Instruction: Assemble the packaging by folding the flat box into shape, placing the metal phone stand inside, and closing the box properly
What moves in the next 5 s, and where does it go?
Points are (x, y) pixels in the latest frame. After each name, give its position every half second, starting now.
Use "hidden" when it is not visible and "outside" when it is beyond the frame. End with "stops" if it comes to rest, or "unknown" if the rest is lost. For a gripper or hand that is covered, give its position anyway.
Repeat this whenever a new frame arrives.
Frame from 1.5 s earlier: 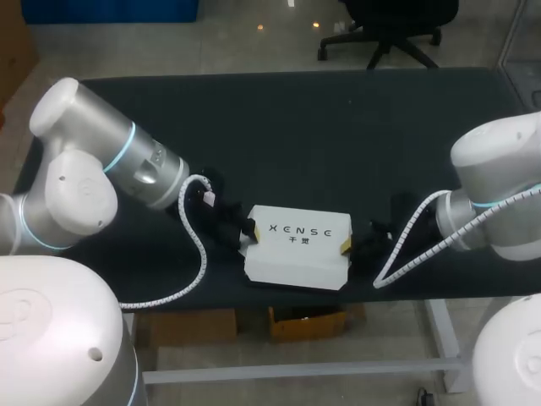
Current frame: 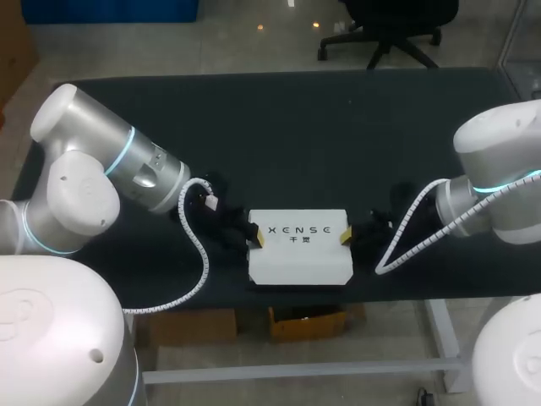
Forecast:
robot's left gripper: (250, 242) (250, 241) (251, 243) (253, 244) (254, 239) (253, 239) (250, 236) (251, 234) (251, 231) (251, 228) (252, 225)
robot's right gripper: (354, 244) (356, 245) (355, 249) (354, 242) (355, 238) (354, 238) (353, 234) (352, 231) (351, 230) stops

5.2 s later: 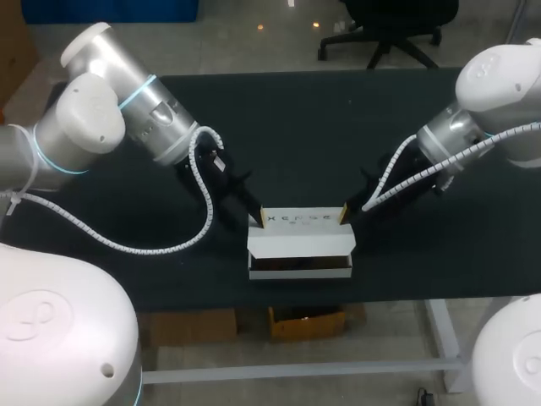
white XENSE cardboard box: (301, 243) (301, 243) (301, 243) (300, 242) (300, 241) (299, 240) (298, 238) (298, 237) (296, 235) stops
dark metal phone stand: (298, 250) (298, 250) (298, 249) (298, 248) (297, 247) (297, 246) (297, 244) (296, 243) (294, 240) stops
robot's left gripper: (252, 224) (252, 221) (251, 219) (251, 216) (250, 213) (249, 210) (249, 207) (249, 205) (248, 200) stops
robot's right gripper: (352, 225) (352, 224) (352, 221) (352, 219) (352, 216) (351, 213) (349, 208) (348, 204) (346, 202) stops

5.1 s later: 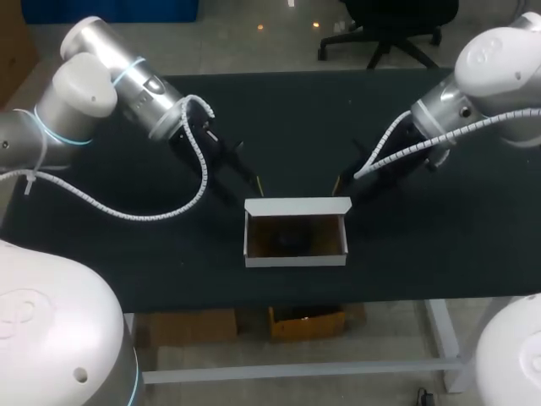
robot's left gripper: (251, 197) (252, 197) (252, 197) (252, 199) (252, 202) (251, 205) (250, 208) (248, 212) (248, 213) (248, 213) (247, 208)
robot's right gripper: (346, 199) (345, 195) (346, 198) (347, 202) (347, 205) (347, 209) (348, 212) (348, 214) (347, 215) stops

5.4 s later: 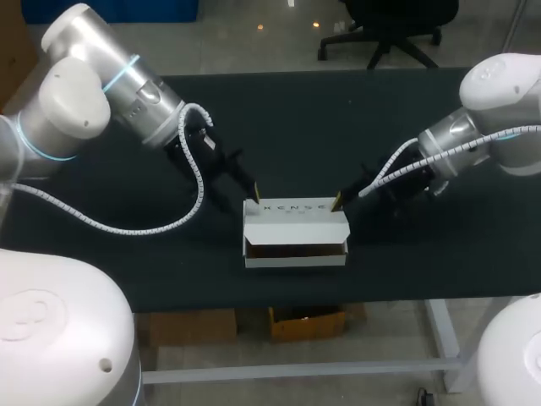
robot's left gripper: (245, 203) (252, 192) (257, 177) (269, 190) (280, 208) (279, 212) (278, 215) (280, 215) (281, 213) (276, 212) (274, 213)

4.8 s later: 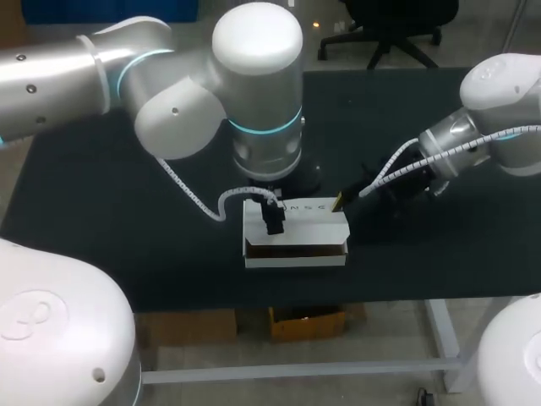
robot's left gripper: (274, 212) (276, 215) (276, 217) (274, 219) (276, 220) (275, 218) (277, 219) (277, 220) (279, 223) (280, 225) (279, 228)

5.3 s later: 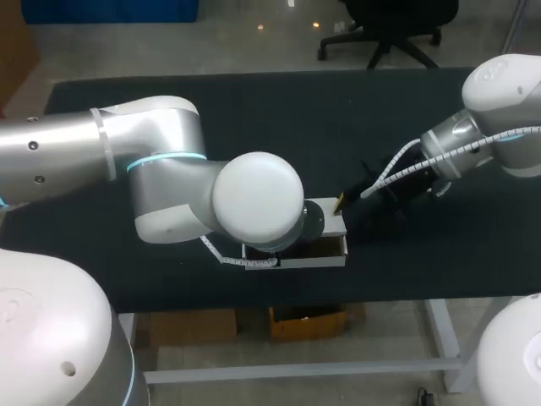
robot's left gripper: (278, 229) (277, 233) (278, 236) (279, 240) stops
robot's right gripper: (347, 218) (348, 219) (349, 220) (351, 219) (348, 221) (344, 228) (342, 233) (342, 234) (342, 236) stops

